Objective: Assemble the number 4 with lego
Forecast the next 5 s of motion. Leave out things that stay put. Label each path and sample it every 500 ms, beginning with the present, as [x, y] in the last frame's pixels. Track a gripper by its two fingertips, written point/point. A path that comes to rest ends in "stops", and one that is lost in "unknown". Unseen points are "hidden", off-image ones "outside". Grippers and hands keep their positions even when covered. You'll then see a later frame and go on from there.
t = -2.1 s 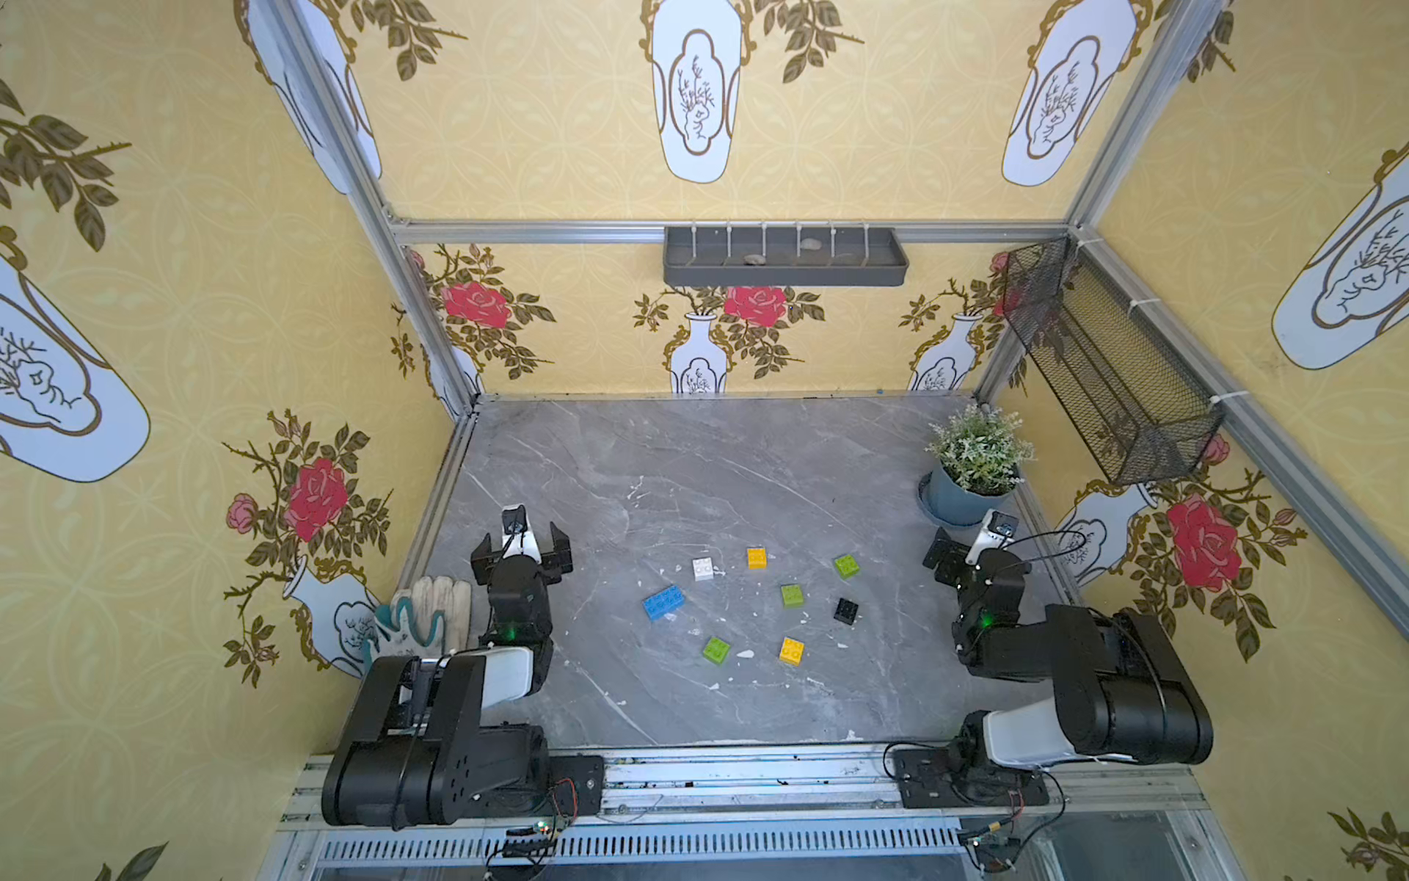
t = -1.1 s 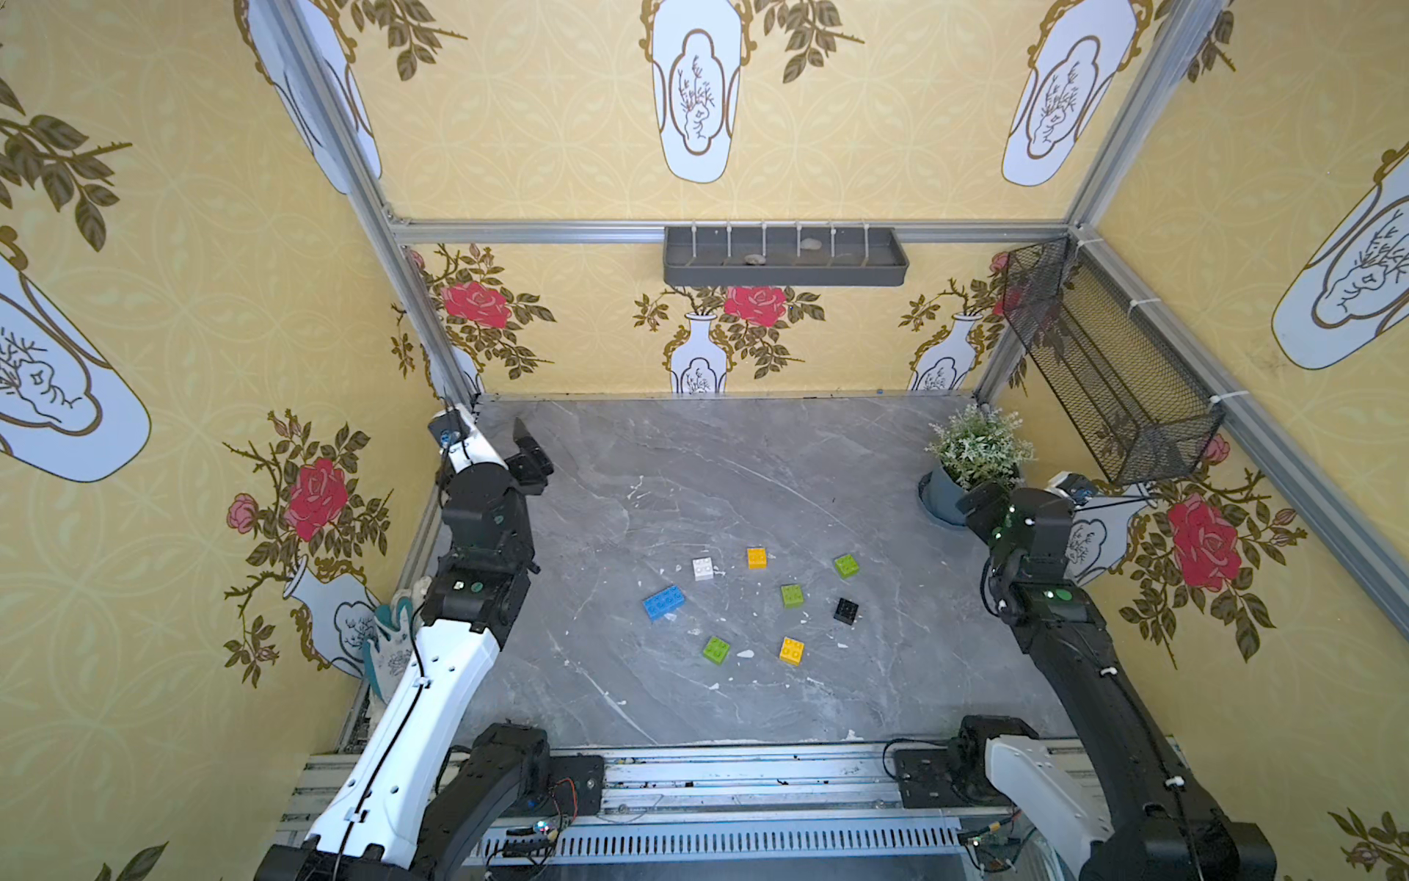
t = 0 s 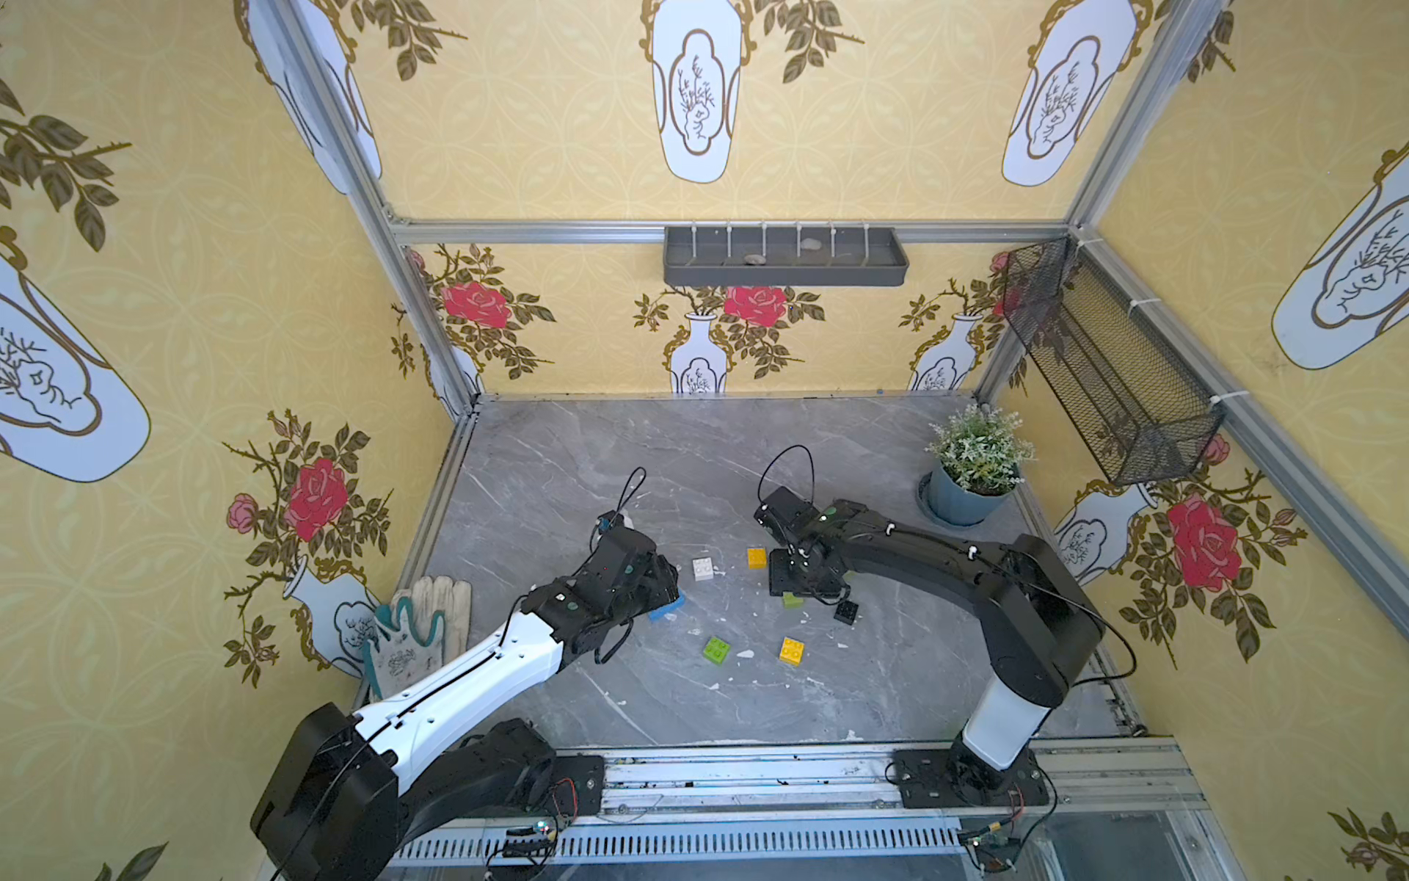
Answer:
robot's left gripper: [647, 583]/[675, 572] [657, 578]/[685, 569] [670, 579]/[694, 571] [673, 581]/[696, 573] [676, 582]/[699, 574] stops
robot's right gripper: [777, 586]/[812, 587] [835, 588]/[871, 598] [834, 602]/[857, 612] [840, 608]/[855, 613] [792, 582]/[808, 579] [783, 594]/[797, 589] stops

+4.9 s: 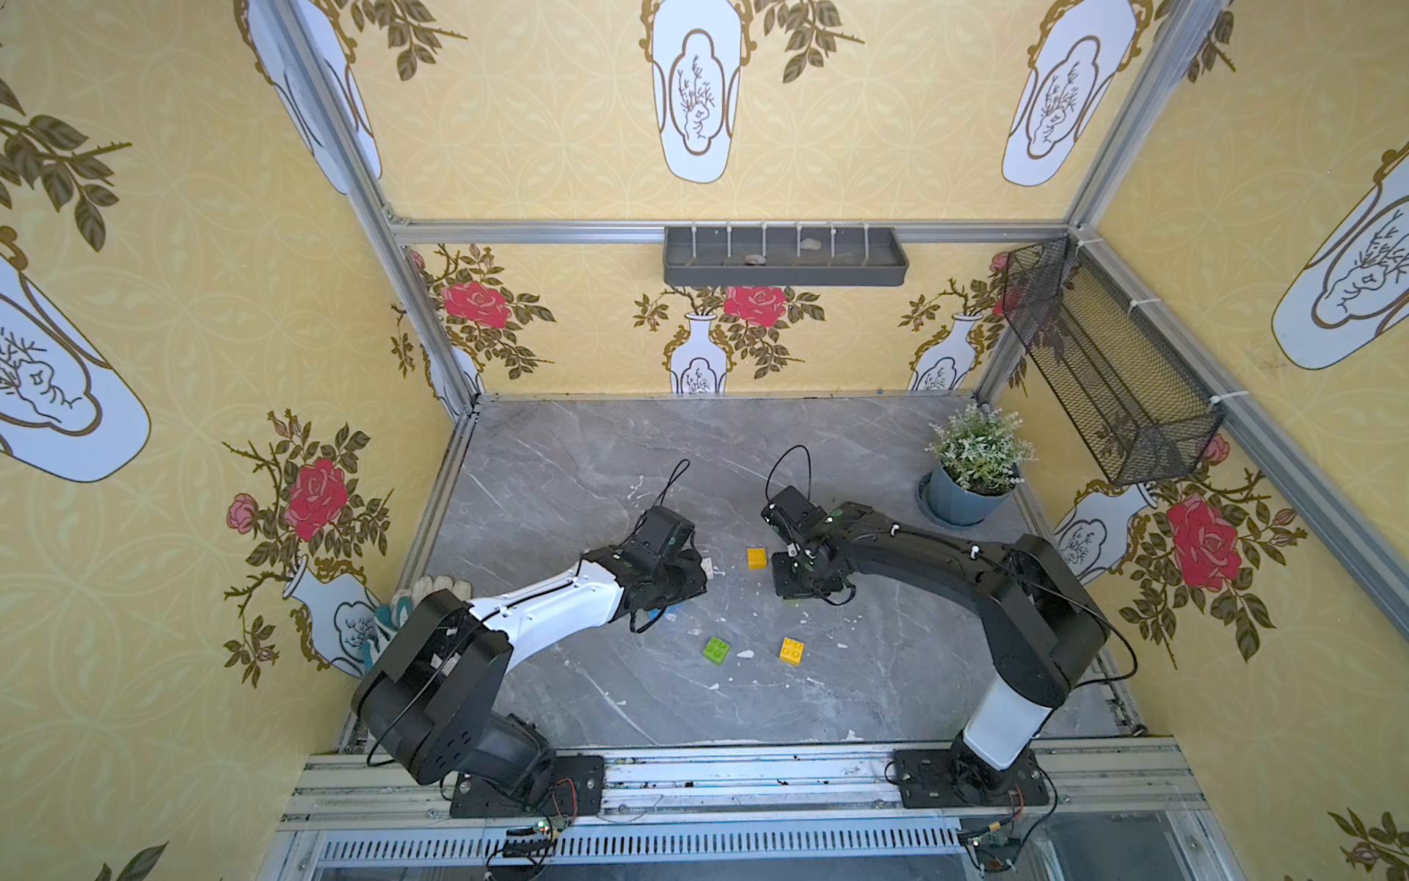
yellow square lego brick: [790, 650] [790, 650] [790, 650] [790, 650] [790, 650] [790, 650] [790, 650] [790, 650] hidden hidden [799, 581]
robot's left gripper: [684, 585]/[705, 577] [684, 584]/[705, 576] [683, 583]/[705, 575] [681, 578]/[709, 568] [685, 586]/[702, 581] [682, 585]/[699, 579] [682, 586]/[700, 580] [682, 580]/[699, 575] [687, 580]/[705, 575] [716, 573]/[731, 567] [727, 579]/[743, 574]
robot's right gripper: [787, 596]/[803, 595] [786, 600]/[802, 598] [775, 611]/[804, 608] [767, 578]/[811, 575] [815, 595]/[848, 596] [779, 642]/[813, 647] [782, 645]/[804, 649] [783, 646]/[803, 649] [771, 617]/[789, 618] [790, 570]/[807, 567] [792, 577]/[809, 575]

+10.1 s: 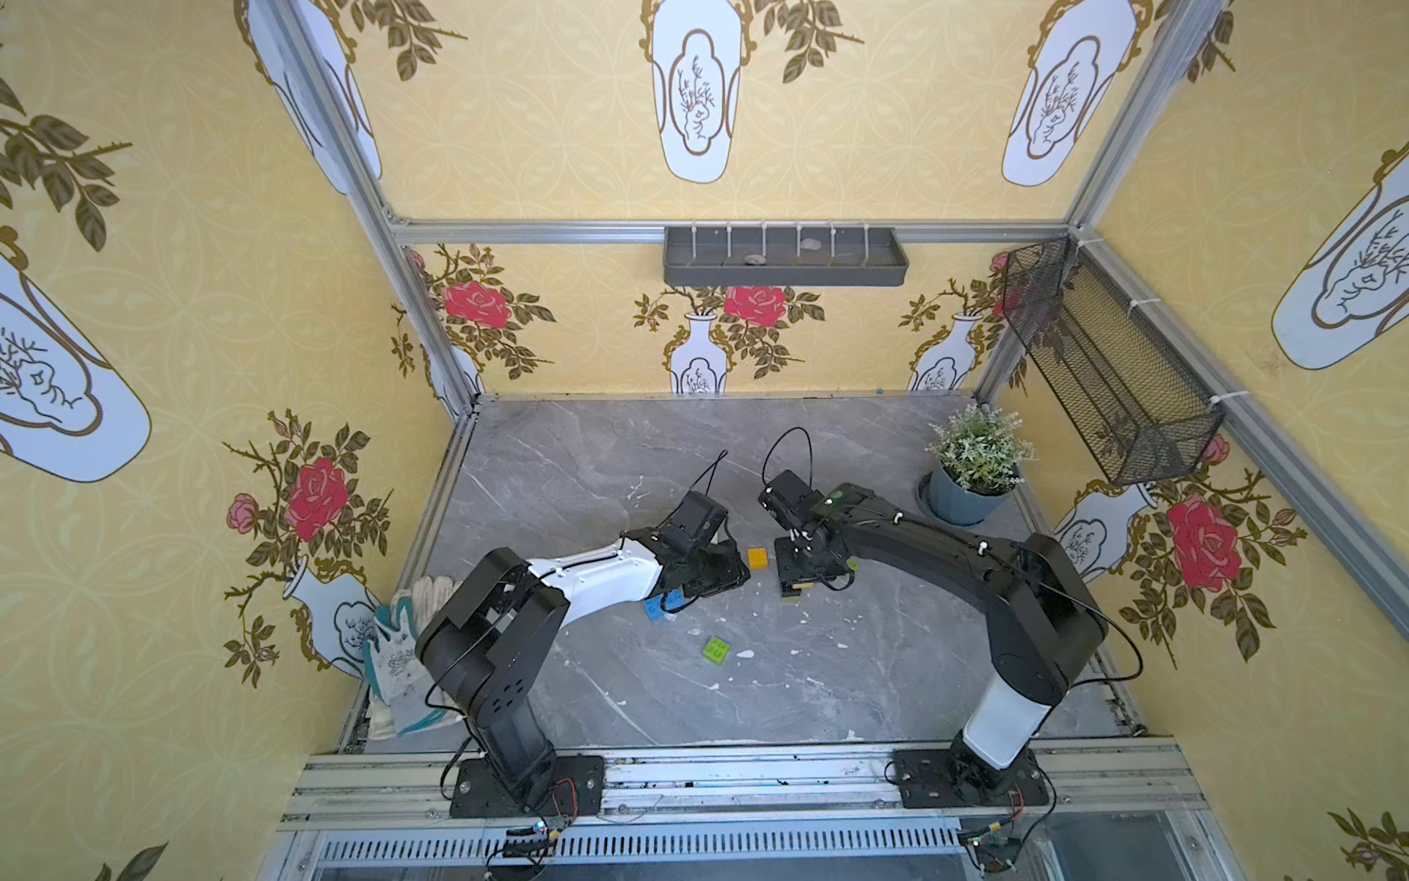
robot's left gripper: [735, 580]/[749, 575] [735, 582]/[750, 577] [737, 581]/[752, 576] [741, 582]/[756, 577] [742, 582]/[756, 577] [744, 580]/[758, 575] [744, 581]/[758, 576] [743, 583]/[757, 578] [744, 581]/[758, 576] [725, 576]/[752, 568] [610, 632]/[660, 615]

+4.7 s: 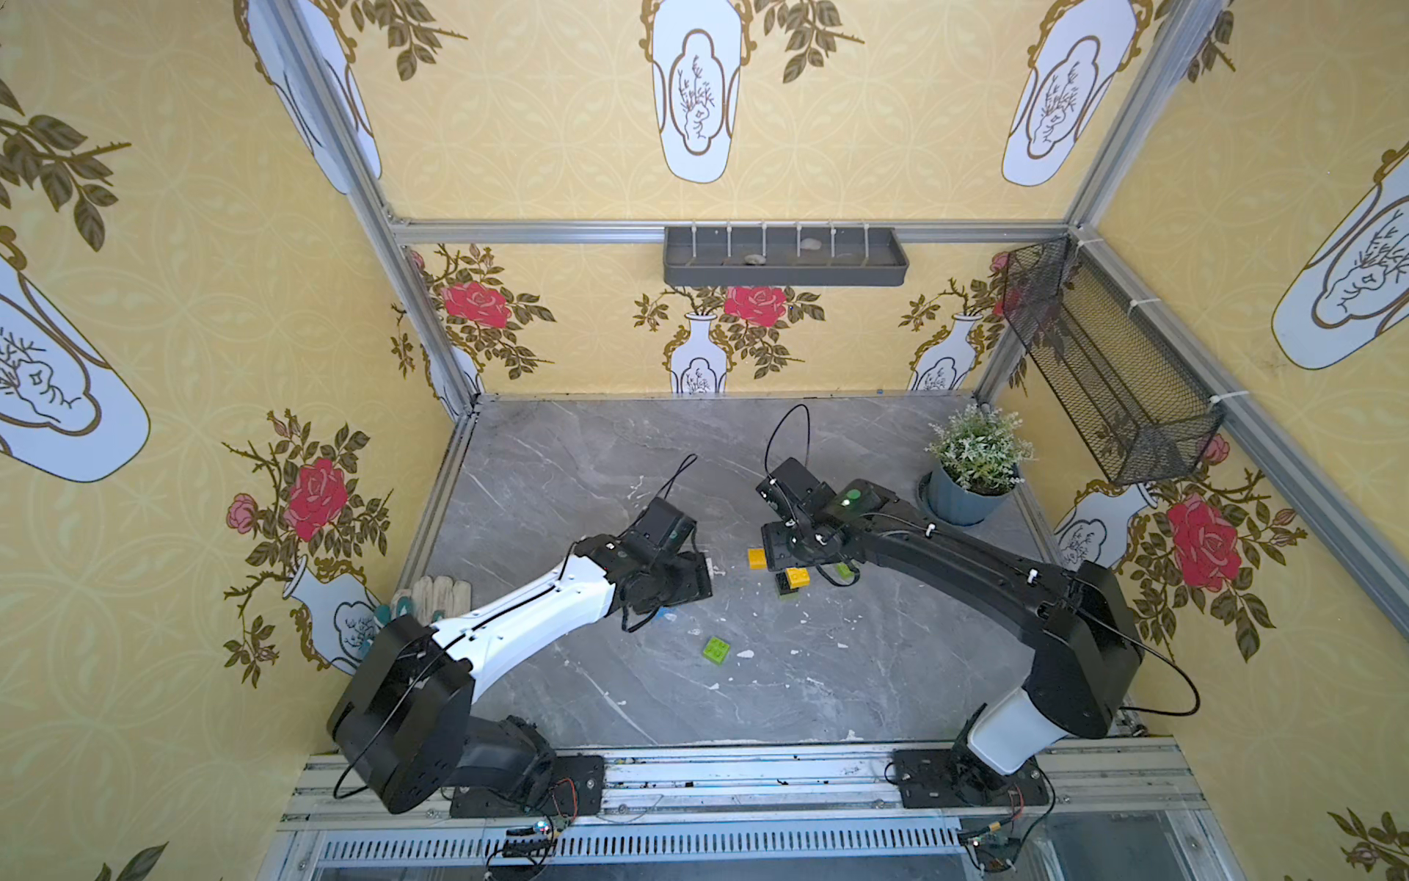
long blue lego brick: [663, 601] hidden hidden hidden [725, 566] [763, 581] stops
robot's left gripper: [667, 595]/[709, 584] [606, 631]/[650, 617] [631, 609]/[669, 607] [652, 606]/[674, 608] [709, 586]/[724, 594] [749, 594]/[757, 609] stops
robot's right gripper: [771, 551]/[809, 546] [780, 554]/[819, 552] [789, 552]/[828, 551] [791, 552]/[830, 552] [796, 551]/[840, 555] [814, 546]/[852, 559] [791, 567]/[829, 579] [788, 574]/[822, 587] stops

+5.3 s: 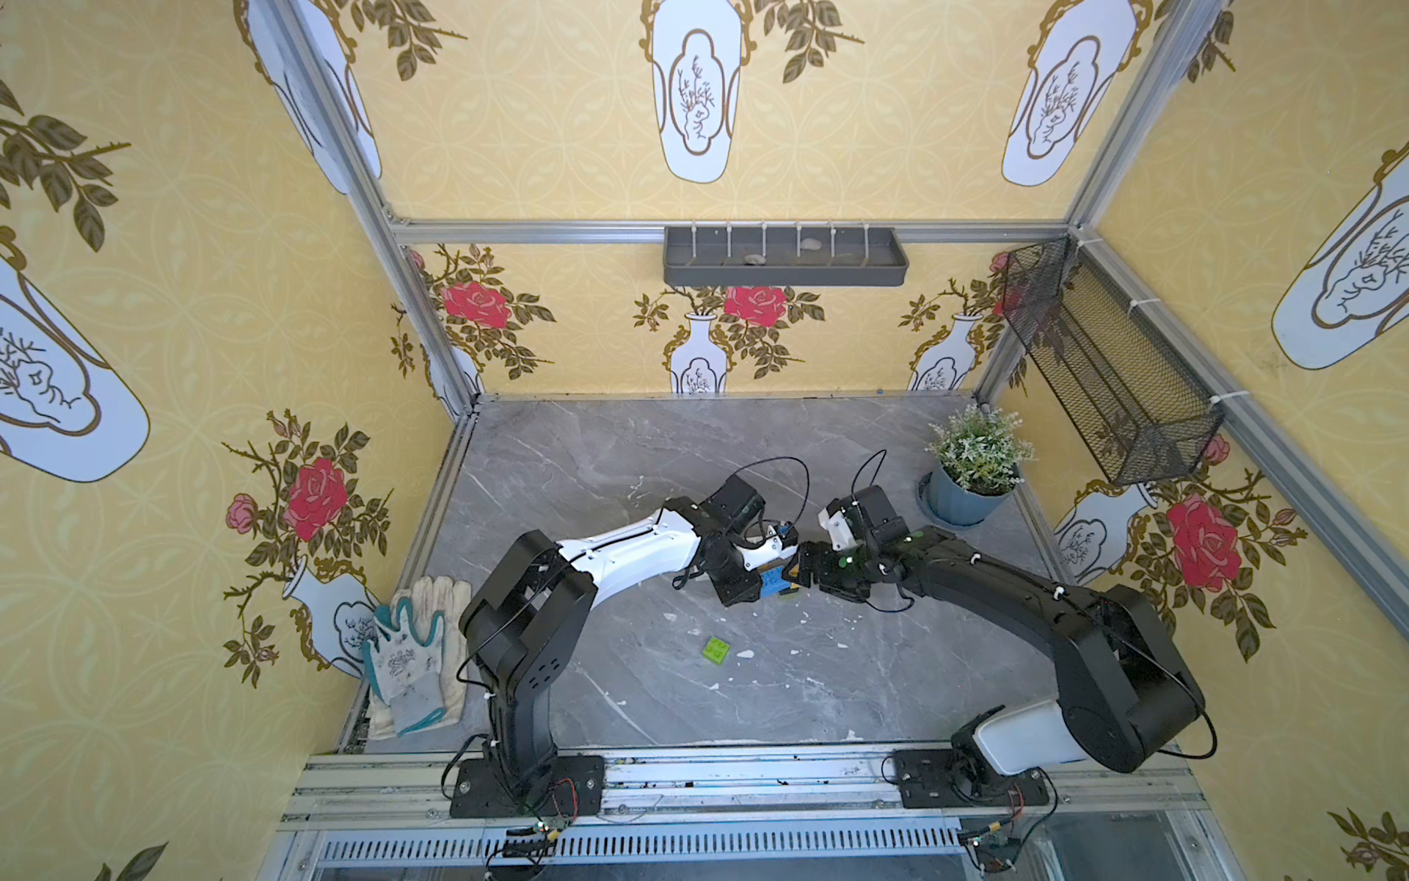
robot's left gripper: [749, 584]/[756, 598] [747, 584]/[755, 598] [746, 583]/[753, 597] [747, 582]/[753, 596] [748, 583]/[756, 597] [752, 586]/[759, 600] [750, 586]/[758, 599] [747, 582]/[755, 596] [756, 570]/[766, 590] [752, 552]/[768, 576] [737, 562]/[753, 575]

